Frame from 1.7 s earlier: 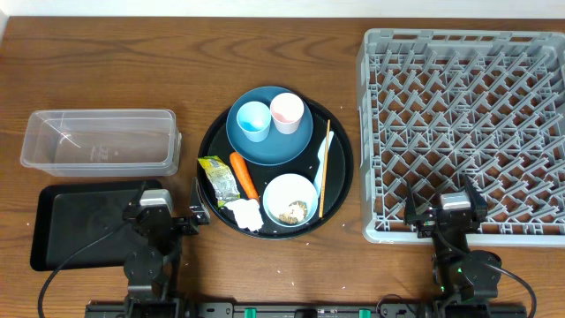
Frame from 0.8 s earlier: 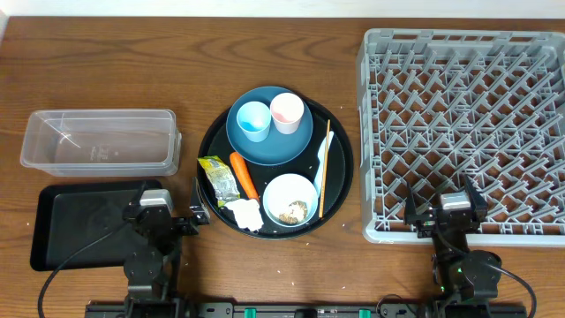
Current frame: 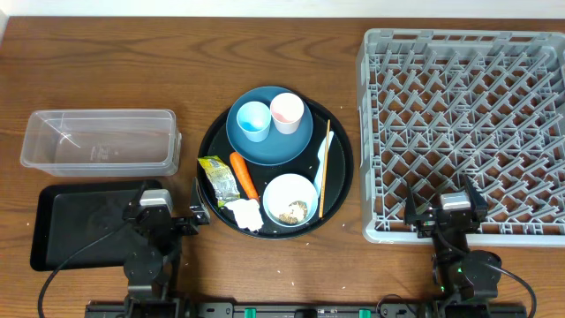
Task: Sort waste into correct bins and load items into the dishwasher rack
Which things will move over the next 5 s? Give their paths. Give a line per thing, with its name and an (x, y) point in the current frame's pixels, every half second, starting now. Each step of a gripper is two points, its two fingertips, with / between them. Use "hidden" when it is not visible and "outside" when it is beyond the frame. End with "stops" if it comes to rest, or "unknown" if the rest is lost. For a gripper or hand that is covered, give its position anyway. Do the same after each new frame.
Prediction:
robot's left gripper: (149, 183)/(196, 181) (149, 183)/(196, 181) (149, 183)/(196, 181) (160, 181)/(204, 181) (194, 180)/(234, 196) (179, 166)/(223, 168) (207, 171)/(243, 167) (187, 182)/(216, 168) (199, 184)/(227, 171) (202, 182)/(229, 170) (202, 180)/(230, 167)

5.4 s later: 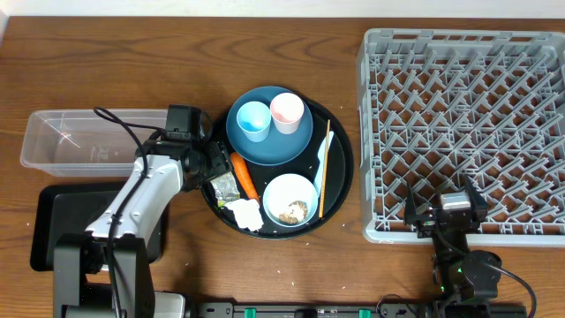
yellow and silver wrapper: (220, 179) (220, 179) (220, 179) (221, 180) (218, 183) (207, 159) (153, 148) (91, 147) (74, 150) (87, 157) (88, 157)
robot's left gripper: (203, 175)/(229, 163) (205, 177)/(228, 166) (207, 177)/(227, 168) (209, 174)/(225, 167) (217, 171)/(217, 170) (206, 144)/(207, 143) (130, 123)/(131, 122) (65, 130)/(66, 129) (65, 140)/(69, 125) (71, 104)/(75, 87) (184, 156)/(195, 147)

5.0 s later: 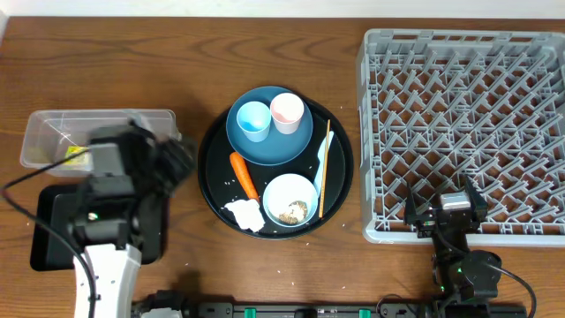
robot's left gripper: (184, 156)/(195, 147) (212, 183)/(228, 178) (231, 202)/(255, 196) (235, 209)/(259, 205) (237, 214)/(264, 209) (236, 216)/(264, 212) (236, 219)/(263, 215) (243, 216)/(259, 213) (251, 214)/(252, 214) (228, 161)/(229, 161) (143, 117)/(144, 117)

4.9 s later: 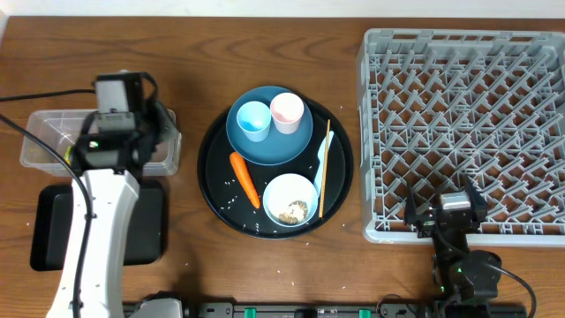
crumpled white napkin: hidden (135, 140) (132, 151) stops
robot's left gripper: (152, 120)/(153, 119) (123, 131)/(139, 120) (128, 116)/(150, 102) (191, 160)/(214, 150) (225, 182)/(247, 174) (231, 184)/(254, 177) (224, 182)/(247, 175) (229, 189)/(251, 182) (232, 185)/(254, 179) (238, 186)/(259, 180) (243, 186)/(250, 184)

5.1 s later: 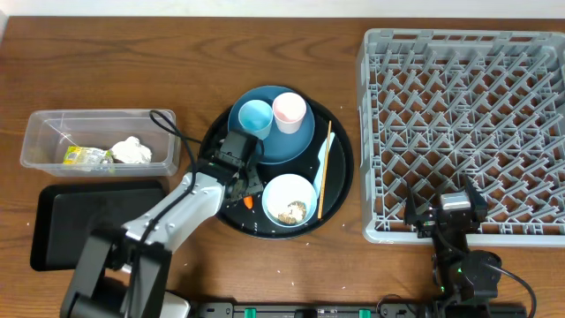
orange carrot: (243, 179) (210, 173) (126, 202) (82, 228) (86, 230) (91, 231) stops
robot's left gripper: (243, 184)/(250, 182) (216, 175)/(222, 172) (124, 206)/(129, 199) (78, 240)/(79, 232) (87, 232)/(88, 224) (87, 233)/(88, 226) (86, 239)/(90, 218) (107, 183)/(115, 168) (201, 150)/(214, 146) (240, 165)/(257, 165) (271, 185)/(288, 189)

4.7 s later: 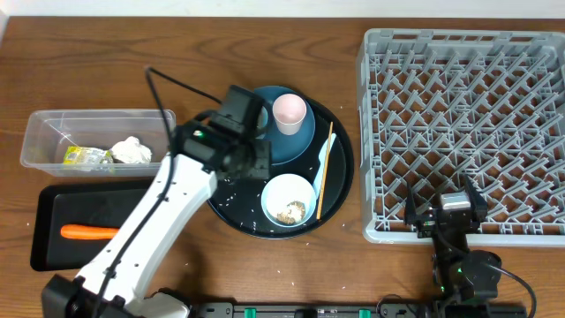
robot's left gripper: (253, 164)/(270, 165) (280, 196)/(298, 202) (280, 201)/(302, 207) (287, 200)/(310, 207) (285, 204)/(308, 211) (286, 204)/(308, 211) (289, 208)/(302, 212) (295, 208)/(298, 209) (289, 204)/(292, 205) (279, 194)/(297, 200) (286, 211)/(305, 217)

